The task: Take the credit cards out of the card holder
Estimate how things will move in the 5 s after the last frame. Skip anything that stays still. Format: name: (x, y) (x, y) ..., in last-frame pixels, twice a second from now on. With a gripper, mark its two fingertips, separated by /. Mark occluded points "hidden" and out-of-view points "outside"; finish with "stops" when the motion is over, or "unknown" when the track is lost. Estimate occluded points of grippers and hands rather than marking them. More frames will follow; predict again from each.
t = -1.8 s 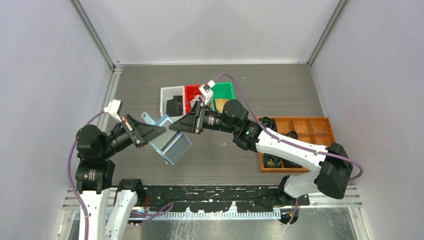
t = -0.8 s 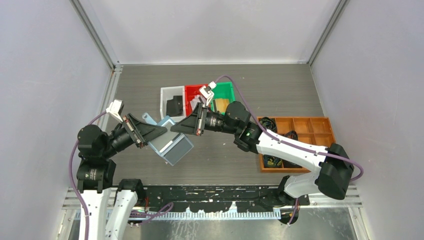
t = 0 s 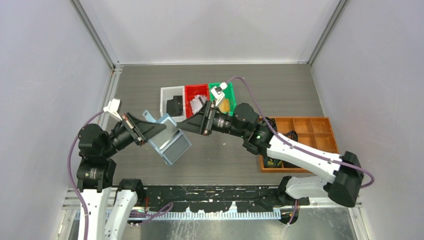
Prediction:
light blue card holder: (169, 139) (162, 135) (159, 133) (160, 134) (158, 129) (158, 131) (158, 131) (157, 131) (155, 130) stops
black credit card: (162, 132) (159, 129) (156, 128) (157, 129) (154, 125) (155, 126) (155, 126) (154, 126) (152, 125) stops
robot's left gripper: (164, 125)/(164, 124) (157, 121)/(158, 120) (155, 121)/(156, 120) (156, 122)/(156, 121) (153, 118)/(154, 117) stops
robot's right gripper: (177, 125)/(181, 127) (170, 132)/(173, 135) (162, 135)/(165, 138) (162, 132)/(164, 136) (161, 129)/(161, 130) (162, 129)/(162, 129) (164, 132)/(164, 135) (159, 130)/(159, 133) (158, 130)/(158, 132) stops

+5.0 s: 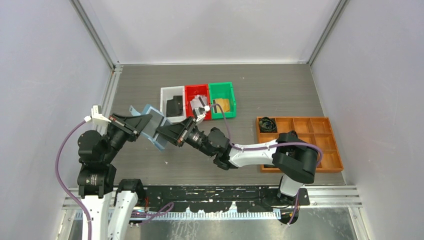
light blue card holder: (154, 127) (156, 128) (162, 130) (162, 130) (162, 130) (161, 128) (161, 127) (160, 129) (159, 136) (162, 141) (162, 140)
black credit card: (152, 122) (154, 123) (158, 125) (161, 128) (161, 128) (168, 131) (192, 127) (192, 99) (176, 101) (174, 103) (174, 108)
robot's left gripper: (150, 116)/(151, 115) (151, 116)/(152, 114) (156, 118)/(156, 116) (157, 119)/(157, 117) (156, 118)/(156, 116) (155, 116)/(156, 115) (155, 114)/(155, 113) (155, 115)/(156, 115) (157, 125)/(157, 125) (159, 128)/(160, 128) (159, 128)/(160, 128)
robot's right gripper: (157, 128)/(157, 129) (158, 129)/(158, 129) (164, 131)/(164, 131) (167, 134)/(167, 134) (164, 131)/(164, 131) (171, 135)/(171, 135) (195, 133)/(195, 133) (199, 103)/(199, 103) (177, 107)/(177, 107) (175, 104)/(175, 104) (172, 101)/(183, 102)

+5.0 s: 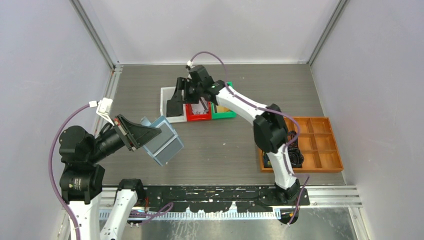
light blue card holder: (162, 141) (164, 138) (165, 139) (165, 139) (164, 138) (163, 135) (163, 136) (164, 137) (166, 141) (171, 150) (175, 155)
white printed credit card: hidden hidden hidden hidden hidden hidden hidden hidden (161, 140) (166, 148) (168, 155)
robot's left gripper: (159, 128)/(160, 128) (159, 126)/(159, 126) (160, 125)/(160, 126) (160, 125)/(160, 126) (160, 125)/(160, 125) (160, 123)/(160, 123) (159, 120)/(159, 120) (160, 123)/(160, 124) (160, 127)/(160, 127) (156, 124)/(158, 126) (162, 135)/(164, 138)
robot's right gripper: (172, 101)/(183, 102) (188, 132)/(192, 127) (185, 154)/(190, 144) (182, 151)/(186, 141) (181, 149)/(184, 139) (179, 141)/(186, 131) (177, 142)/(182, 131) (174, 142)/(174, 129) (164, 133)/(164, 130) (169, 139)/(169, 139) (169, 146)/(169, 146)

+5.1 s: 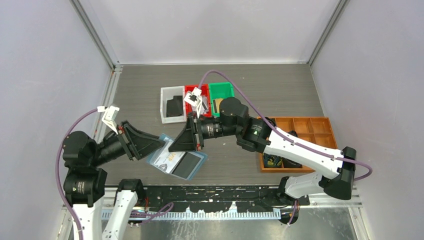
light blue card holder: (176, 156) (174, 147) (169, 145) (170, 144) (170, 144) (168, 141) (166, 134) stops
white printed credit card: (169, 157) (169, 146) (164, 145) (164, 141) (164, 141) (163, 139) (161, 134) (162, 134) (160, 131) (160, 130) (163, 134)
robot's left gripper: (163, 139)/(165, 141) (164, 147)/(165, 150) (165, 147)/(166, 148) (165, 142)/(165, 143) (166, 138)/(166, 139) (165, 137)/(166, 138) (163, 131)/(164, 131) stops
robot's right gripper: (169, 147)/(170, 146) (167, 137)/(167, 136) (163, 143)/(163, 137) (176, 145)/(176, 144) (176, 145)/(176, 144) (187, 136)/(189, 133) (173, 136)/(176, 135) (167, 138)/(169, 137) (165, 137)/(165, 137) (166, 136)/(166, 136) (170, 139)/(170, 139)

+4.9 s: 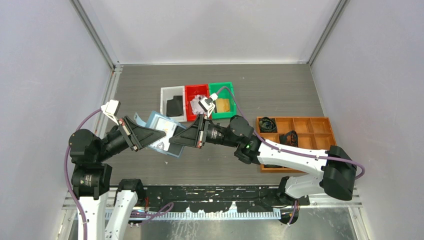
white printed credit card: (163, 134) (162, 133) (175, 124) (201, 110) (209, 104) (203, 104) stops
robot's left gripper: (164, 132)/(164, 131) (164, 130)/(164, 130) (164, 130)/(164, 129) (164, 129)/(164, 129) (161, 131)/(162, 132) (161, 133)/(162, 134) (161, 135)/(161, 135) (160, 135)/(161, 135) (160, 130)/(161, 131) (160, 125)/(161, 125) (156, 127)/(161, 127)
robot's right gripper: (170, 138)/(170, 138) (168, 137)/(168, 137) (169, 137)/(169, 137) (198, 129)/(198, 129) (206, 103)/(207, 103) (201, 101)/(201, 101) (202, 105)/(202, 105) (204, 94)/(213, 95) (191, 115)/(196, 112) (178, 147)/(176, 140) (179, 146)/(179, 145)

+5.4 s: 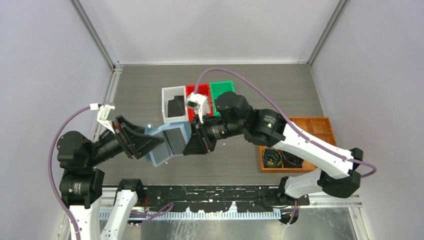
light blue card holder: (168, 143) (173, 165) (162, 173) (163, 177) (162, 173) (161, 169) (165, 149) (165, 144) (173, 156) (182, 163) (183, 160)
robot's left gripper: (159, 131)/(163, 137) (160, 138)/(164, 149) (164, 155)/(166, 168) (163, 158)/(165, 166) (165, 164)/(165, 170) (167, 156)/(167, 158) (163, 129)/(164, 130) (160, 124)/(161, 125) (166, 131)/(168, 140) (169, 149)/(167, 157) (170, 154)/(169, 156)
robot's right gripper: (184, 152)/(185, 151) (192, 170)/(193, 168) (181, 175)/(182, 173) (184, 179)/(184, 177) (181, 179)/(181, 176) (177, 166)/(179, 158) (181, 135)/(184, 129) (171, 130)/(171, 130) (170, 145)/(171, 143) (173, 154)/(174, 152) (172, 152)/(173, 150)

